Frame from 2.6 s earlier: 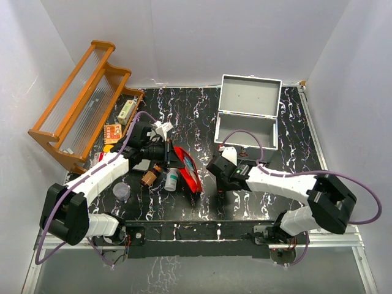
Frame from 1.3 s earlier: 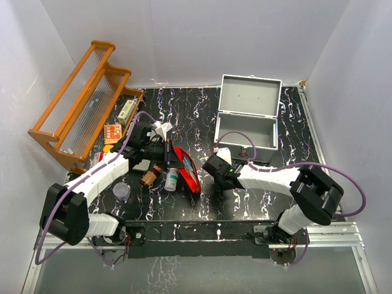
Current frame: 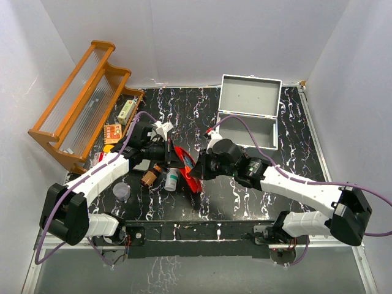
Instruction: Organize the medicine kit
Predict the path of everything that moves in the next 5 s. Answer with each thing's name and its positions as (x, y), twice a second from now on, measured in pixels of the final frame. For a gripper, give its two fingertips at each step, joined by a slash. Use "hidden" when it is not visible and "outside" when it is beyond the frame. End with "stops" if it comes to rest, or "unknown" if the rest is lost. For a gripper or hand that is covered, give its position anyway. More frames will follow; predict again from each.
red first aid pouch: (188, 170) (188, 169) (187, 169) (187, 169) (188, 169) (189, 169) (187, 167) (184, 166) (182, 165) stops
robot's left gripper: (185, 166)/(185, 166) (185, 166)/(185, 166) (185, 166)/(185, 166) (185, 166)/(185, 166) (185, 166)/(186, 165) (185, 166)/(186, 166) (178, 166)/(188, 163) (171, 170)/(179, 168) (172, 171)/(176, 170) (173, 175)/(174, 175) (176, 172)/(176, 172)
robot's right gripper: (189, 173)/(191, 173) (192, 173)/(195, 173) (194, 172)/(199, 171) (196, 167)/(204, 166) (192, 161)/(199, 160) (190, 161)/(194, 160) (190, 152)/(192, 153) (192, 152)/(193, 153) (192, 153)/(193, 154) (188, 152)/(193, 157) (188, 159)/(199, 158)

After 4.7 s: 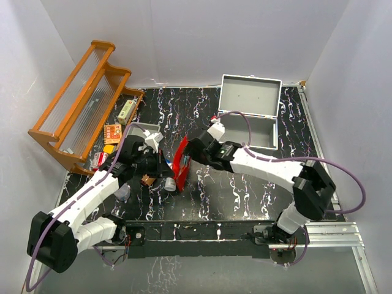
robot's right gripper: (185, 150)/(195, 155) (189, 180)/(199, 175) (180, 191)/(185, 186) (170, 185)/(177, 179) (171, 183)/(174, 181) (174, 183)/(176, 181) (175, 183)/(178, 181) (169, 180)/(174, 176) (169, 182)/(175, 177) (171, 182)/(173, 180) (173, 181)/(175, 179)

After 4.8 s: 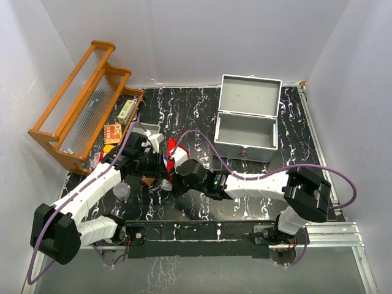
red first aid pouch: (176, 162) (175, 162) (176, 160) (179, 162) (183, 165) (183, 165) (175, 149) (170, 155) (172, 174) (183, 175) (187, 174)
robot's left gripper: (169, 177)/(170, 177) (170, 175)/(170, 175) (171, 173)/(172, 173) (172, 173)/(173, 173) (174, 177)/(175, 177) (174, 177)/(175, 177) (176, 157)/(176, 157) (170, 155)/(170, 156) (169, 173)/(170, 174) (166, 174)/(166, 175) (159, 167)/(159, 168)
robot's right gripper: (172, 182)/(174, 180) (175, 179)/(176, 178) (177, 173)/(178, 173) (180, 169)/(181, 168) (188, 155)/(189, 155) (191, 143)/(192, 143) (190, 142)/(200, 137) (196, 144)/(209, 135) (198, 156)/(209, 145) (200, 165)/(211, 149) (203, 170)/(213, 151)

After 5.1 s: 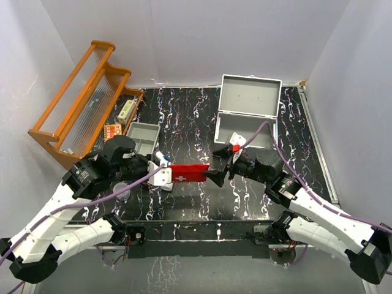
red first aid pouch: (187, 173) (184, 180) (183, 178) (187, 170) (190, 161) (205, 134) (234, 123) (245, 129) (241, 132) (237, 134) (239, 137)
robot's left gripper: (159, 165)/(159, 167) (165, 164)/(165, 165) (168, 163)/(168, 165) (169, 158)/(170, 160) (168, 145)/(171, 154) (145, 125)/(165, 135) (162, 162)/(179, 167) (172, 176)/(187, 181) (173, 176)/(188, 180) (170, 177)/(186, 181) (156, 171)/(178, 173)
robot's right gripper: (202, 171)/(212, 152) (199, 184)/(203, 166) (199, 190)/(201, 171) (200, 188)/(203, 170) (202, 177)/(202, 174) (207, 140)/(209, 139) (246, 122)/(249, 122) (243, 133)/(245, 134) (231, 131)/(235, 133) (244, 130)/(255, 133) (256, 128)/(272, 132)

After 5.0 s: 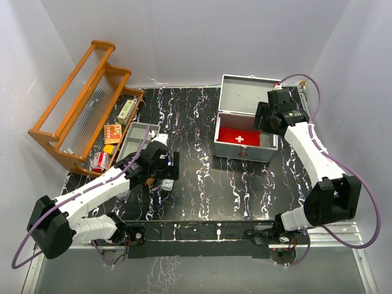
brown medicine bottle: (151, 176) (151, 176) (151, 176) (151, 176) (150, 175) (150, 169) (145, 155) (145, 157) (150, 157) (154, 158) hidden
robot's left gripper: (157, 170)/(178, 172) (152, 171)/(168, 171) (144, 163)/(154, 163) (142, 175)/(157, 174) (145, 179)/(156, 179) (148, 171)/(156, 170) (139, 155)/(148, 156) (144, 156)/(152, 156) (147, 159)/(159, 158) (151, 154)/(165, 153) (159, 177)/(175, 176)
robot's right gripper: (256, 127)/(271, 130) (238, 133)/(253, 135) (206, 145)/(220, 145) (198, 152)/(211, 152) (197, 152)/(209, 152) (198, 153)/(210, 153) (198, 154)/(210, 155) (197, 155)/(209, 156) (197, 156)/(209, 158) (197, 157)/(208, 158) (200, 161)/(210, 163)

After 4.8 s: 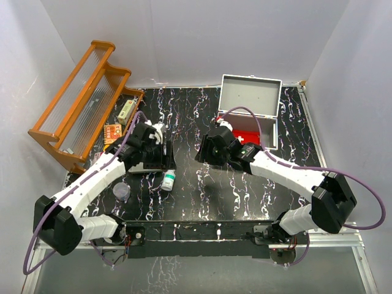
white bottle with green label: (168, 179) (168, 179) (168, 178) hidden hidden (136, 157) (138, 160) stops
robot's left gripper: (161, 167)/(175, 167) (159, 182)/(174, 181) (165, 183)/(173, 183) (163, 165)/(171, 165) (132, 147)/(141, 145) (130, 161)/(139, 160) (132, 167)/(141, 166) (137, 157)/(148, 153) (160, 155)/(170, 152) (162, 156)/(172, 154) (166, 157)/(171, 157)
robot's right gripper: (196, 158)/(206, 160) (208, 157)/(218, 159) (212, 160)/(222, 162) (215, 156)/(225, 159) (220, 153)/(230, 157) (222, 153)/(232, 156) (221, 153)/(231, 157) stops

